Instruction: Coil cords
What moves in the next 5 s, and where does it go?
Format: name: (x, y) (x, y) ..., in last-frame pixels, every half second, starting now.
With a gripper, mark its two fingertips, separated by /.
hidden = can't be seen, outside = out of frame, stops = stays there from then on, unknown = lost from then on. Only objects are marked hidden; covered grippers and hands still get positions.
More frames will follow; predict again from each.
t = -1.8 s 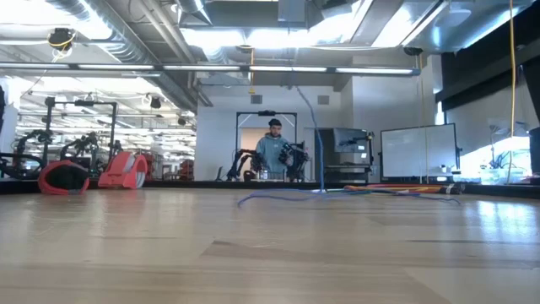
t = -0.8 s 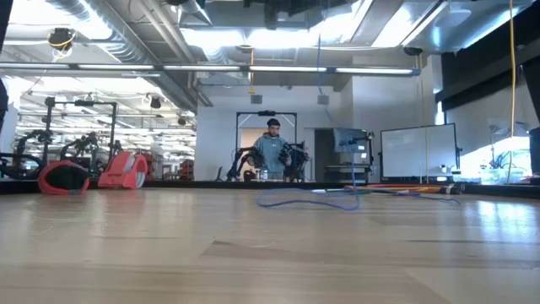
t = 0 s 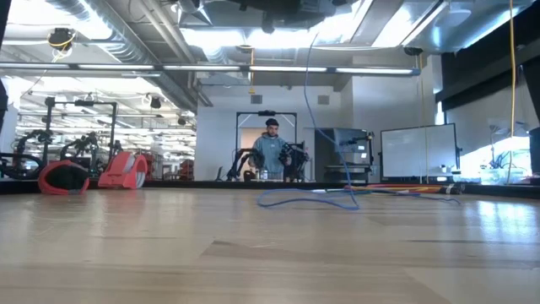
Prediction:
black wire spool: (283, 4) (289, 3) hidden hidden (301, 17) (283, 8) (273, 1) stops
blue cord: (337, 169) (343, 168) (343, 159) (323, 157) (312, 164) (335, 160) (331, 155) (303, 159) (295, 160) stops
robot's left gripper: (335, 22)/(335, 22) (335, 21)/(335, 21) (327, 18)/(327, 18) outside outside (314, 4)/(314, 3) (316, 10)/(316, 10) (315, 14)/(315, 13) (291, 11)/(291, 11) outside outside
robot's right gripper: outside outside outside outside (307, 16)/(307, 16) outside outside outside outside (314, 3)/(314, 3) outside

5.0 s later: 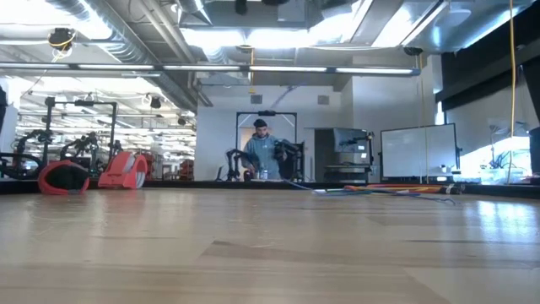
black wire spool: (275, 0) hidden hidden (273, 2) hidden hidden hidden hidden hidden hidden (296, 7)
blue cord: (291, 160) (306, 164) (317, 166) (319, 164) (317, 156) (313, 147) (316, 145) (359, 115) (338, 112) (273, 132) (273, 118)
robot's left gripper: outside outside outside (287, 15)/(287, 15) outside outside outside outside (302, 5)/(302, 5) outside outside

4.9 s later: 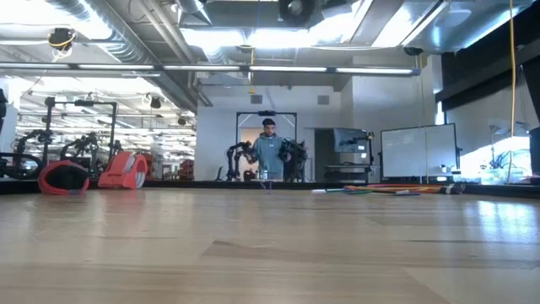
black wire spool: (296, 7) hidden hidden (269, 1) (270, 3) hidden (304, 5) (276, 2) hidden hidden hidden
blue cord: (268, 118) (290, 115) (304, 110) (288, 95) (267, 85) (241, 88) (254, 83) (281, 79) (285, 82) (277, 78) (269, 74)
robot's left gripper: outside outside (297, 8)/(297, 8) (304, 25)/(304, 25) (285, 29)/(285, 29) outside outside outside outside outside (288, 3)/(288, 3)

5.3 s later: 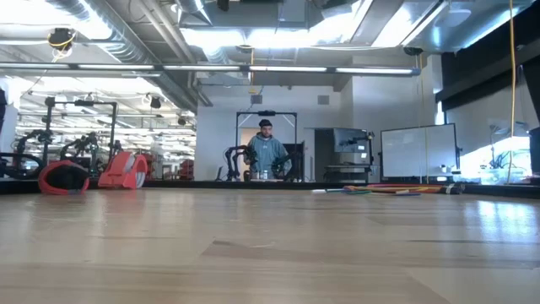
black wire spool: hidden hidden hidden (271, 8) hidden hidden hidden hidden (283, 2) hidden hidden
blue cord: (264, 72) (259, 67) (254, 62) (251, 59) hidden hidden hidden hidden hidden hidden hidden
robot's left gripper: (286, 9)/(286, 9) (269, 20)/(269, 20) outside outside outside outside outside outside outside outside (287, 2)/(287, 2)

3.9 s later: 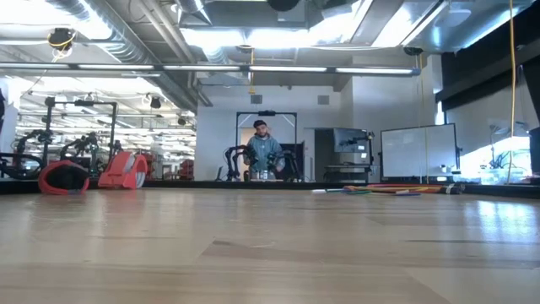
black wire spool: (283, 2) hidden hidden hidden hidden (294, 121) (291, 180) (289, 187) stops
blue cord: hidden hidden hidden hidden hidden (292, 111) (290, 176) (289, 188) (284, 189) stops
robot's left gripper: outside outside outside (281, 18)/(281, 18) (276, 28)/(276, 28) (261, 34)/(261, 34) (262, 40)/(262, 40) (262, 41)/(262, 41) (286, 49)/(286, 49) (304, 130)/(304, 130) (285, 166)/(285, 166)
robot's right gripper: outside outside outside outside outside (303, 110)/(303, 109) (293, 158)/(293, 157) (302, 151)/(300, 139) (365, 141)/(358, 134) (357, 143)/(354, 140) (357, 145)/(354, 141)

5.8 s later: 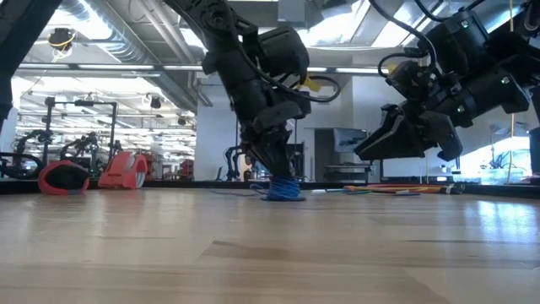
robot's right gripper: (358, 152)/(354, 148) (356, 152)/(355, 148) (356, 152)/(354, 149) (319, 191)/(318, 185) (306, 186)/(304, 181) (294, 198)/(289, 194) (311, 198)/(311, 198) (340, 191)/(339, 191) (306, 174)/(304, 170) (300, 196)/(294, 188) (330, 211)/(319, 209)

